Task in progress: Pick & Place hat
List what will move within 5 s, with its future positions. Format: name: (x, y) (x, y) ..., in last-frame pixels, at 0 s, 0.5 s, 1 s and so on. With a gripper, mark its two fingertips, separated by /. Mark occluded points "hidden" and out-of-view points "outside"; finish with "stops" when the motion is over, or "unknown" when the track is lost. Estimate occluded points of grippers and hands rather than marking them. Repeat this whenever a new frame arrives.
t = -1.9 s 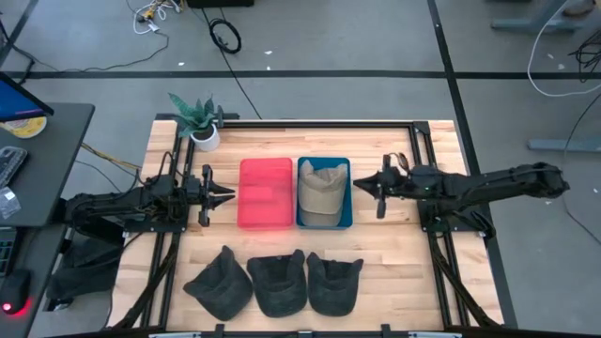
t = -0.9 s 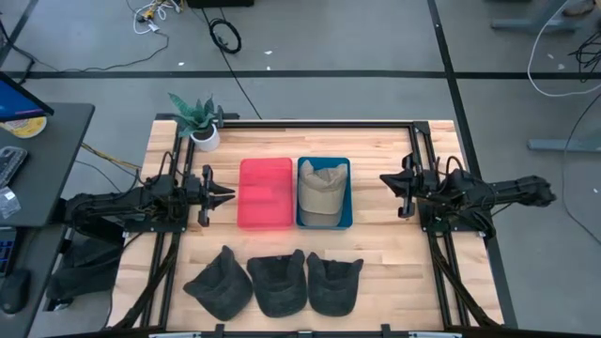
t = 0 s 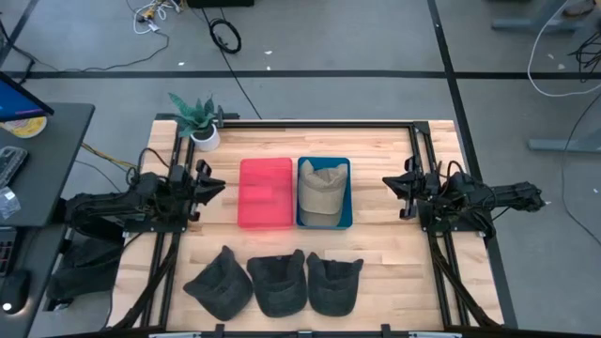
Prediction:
robot's left gripper: (226, 182)/(225, 186) (220, 183)/(219, 187) (193, 200)/(190, 205) (157, 240)/(154, 244) (199, 258)/(196, 264) (222, 260)/(221, 267) (213, 269)/(213, 270) (206, 273)/(207, 276) (214, 282)/(218, 295) (218, 286)/(223, 300) (224, 283)/(228, 295)
robot's right gripper: (383, 180)/(383, 179) (374, 190)/(374, 189) stops

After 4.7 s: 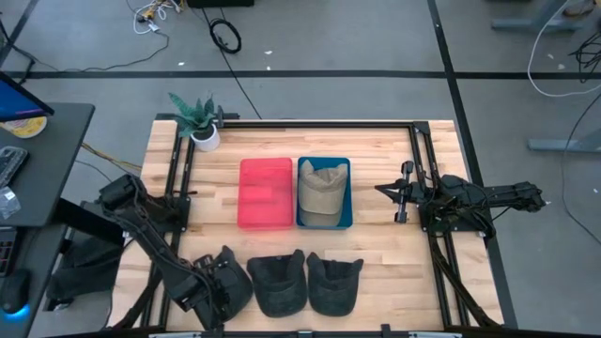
black cap: (220, 285) (220, 286) (214, 286) (214, 268) (227, 241) (246, 220) (264, 199) (266, 200) (264, 205) stops
robot's left gripper: (222, 283)/(226, 297) (222, 283)/(226, 295) (217, 293)/(218, 294) (207, 281)/(207, 282) (235, 242)/(235, 243) (260, 209)/(260, 209) (270, 202)/(270, 203) (269, 207)/(269, 207) (265, 212)/(265, 212) (266, 212)/(265, 216) (258, 213)/(257, 222)

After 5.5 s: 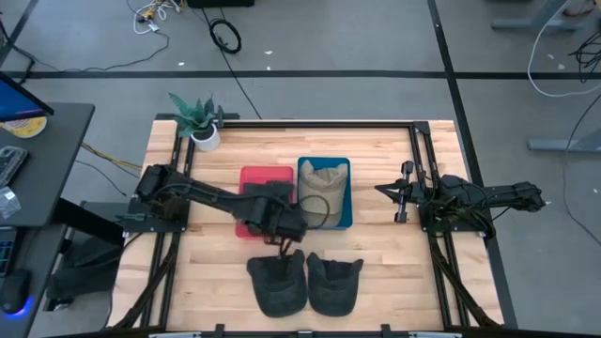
robot's left gripper: (284, 201)/(283, 210) (288, 179)/(290, 187) (288, 171)/(292, 179) (287, 175)/(290, 183) (282, 177)/(286, 184) (284, 202)/(286, 211) (286, 251)/(285, 260) (284, 273)/(284, 283) (285, 281)/(285, 290) (283, 281)/(283, 288) (277, 289)/(277, 289)

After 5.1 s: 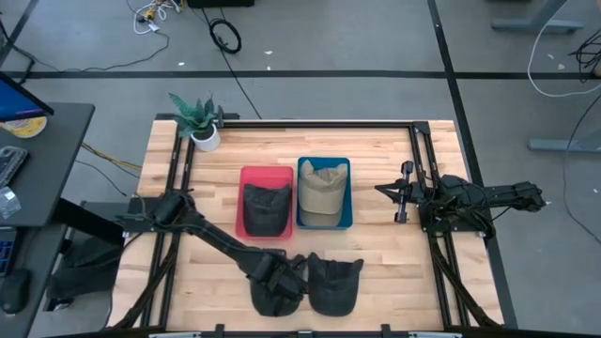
black cap: (276, 284) (284, 256) (279, 232) (273, 214) (267, 211) stops
robot's left gripper: (279, 288)/(278, 289) (281, 265)/(281, 265) (275, 240)/(275, 240) (273, 221)/(272, 221) (261, 215)/(261, 215) (267, 215)/(267, 215) (265, 215)/(265, 216) (265, 211)/(265, 212) (268, 212)/(268, 213) (273, 209)/(273, 216) (300, 235)/(300, 243)

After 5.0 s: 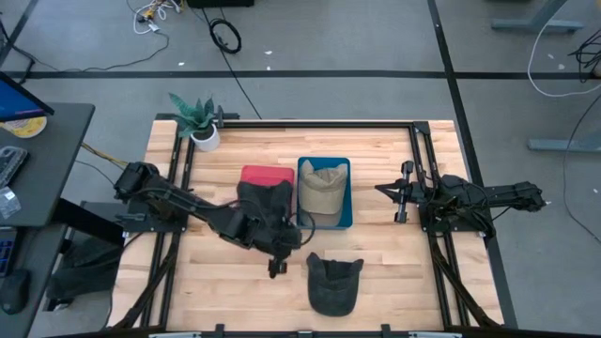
black cap: (333, 284) (333, 284) (333, 284) (333, 284) (334, 284) (334, 284) (333, 284) (331, 283) (328, 281) (316, 269) (285, 227)
robot's left gripper: (300, 235)/(300, 243) (317, 256)/(315, 264) (327, 267)/(325, 275) (338, 279)/(336, 286) (335, 278)/(333, 285) (333, 277)/(331, 284) (329, 283)/(328, 287) (328, 285)/(328, 286) (323, 285)/(323, 285) (316, 278)/(316, 278) (289, 240)/(289, 240)

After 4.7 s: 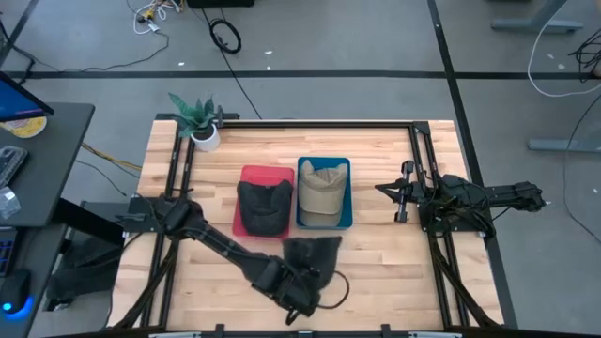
black cap: (311, 263) (285, 224) (273, 210) (259, 195) (269, 192) (274, 192) (275, 195) (268, 197) stops
robot's left gripper: (308, 269)/(308, 269) (287, 237)/(287, 237) (271, 217)/(271, 217) (259, 201)/(259, 201) (269, 195)/(269, 195) (270, 200)/(270, 200) (269, 202)/(269, 203) (264, 194)/(265, 200) (258, 190)/(259, 196) (237, 176)/(240, 182) (241, 174)/(244, 177)

